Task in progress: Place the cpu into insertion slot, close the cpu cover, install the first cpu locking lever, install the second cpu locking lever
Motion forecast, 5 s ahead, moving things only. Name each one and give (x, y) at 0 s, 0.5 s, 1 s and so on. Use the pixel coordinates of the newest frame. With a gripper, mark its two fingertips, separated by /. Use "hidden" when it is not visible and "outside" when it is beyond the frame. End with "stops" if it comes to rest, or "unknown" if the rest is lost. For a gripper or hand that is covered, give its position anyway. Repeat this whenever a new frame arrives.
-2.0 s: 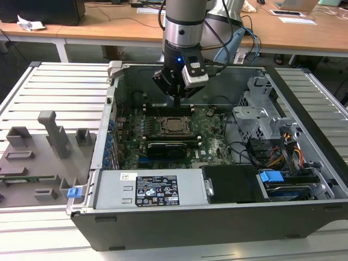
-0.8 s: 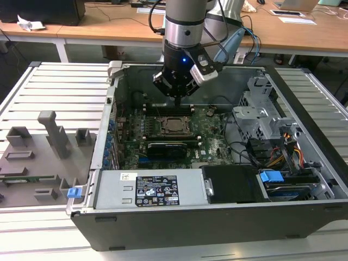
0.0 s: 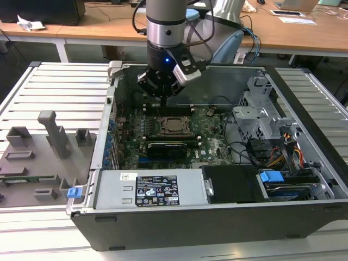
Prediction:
first metal cpu locking lever: (158, 110) (158, 110) (158, 110) (158, 110) (158, 110) (160, 111) (165, 111) (170, 112) (172, 112) stops
gripper: (164, 108)/(164, 108) (156, 108)/(156, 108) (151, 107)/(151, 107) (150, 105)/(149, 105) (150, 104)/(150, 105) (154, 105)/(154, 105) (159, 105)/(159, 105) (167, 106)/(167, 106) (168, 105)/(167, 105) (168, 106)/(167, 106) (171, 109)/(170, 109)

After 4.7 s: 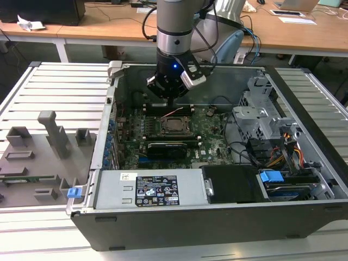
gripper: (169, 108)/(169, 108) (171, 110)/(170, 110) (171, 110)/(171, 110) (173, 110)/(172, 110) (174, 111)/(174, 111) (177, 111)/(177, 111) (179, 112)/(178, 112) (179, 113)/(179, 113) stops

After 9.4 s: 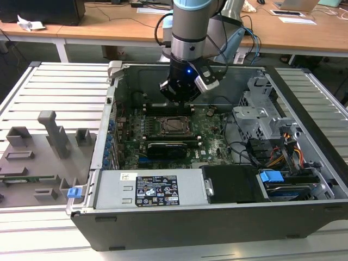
gripper: (180, 112)/(180, 112) (180, 113)/(180, 113) (181, 115)/(180, 115) (181, 114)/(181, 114) (181, 114)/(181, 114) (181, 118)/(181, 118) (182, 122)/(181, 122) (182, 125)/(182, 125) (180, 128)/(180, 128) (174, 129)/(174, 129) (171, 131)/(171, 131)

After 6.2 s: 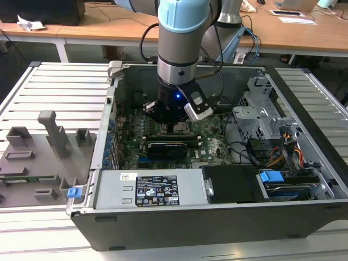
gripper: (170, 131)/(170, 131) (168, 132)/(168, 132) (167, 132)/(167, 132) (167, 133)/(167, 133) (167, 132)/(167, 132) (167, 132)/(166, 132) (166, 133)/(166, 133) (165, 132)/(165, 132) (164, 133)/(164, 133) stops

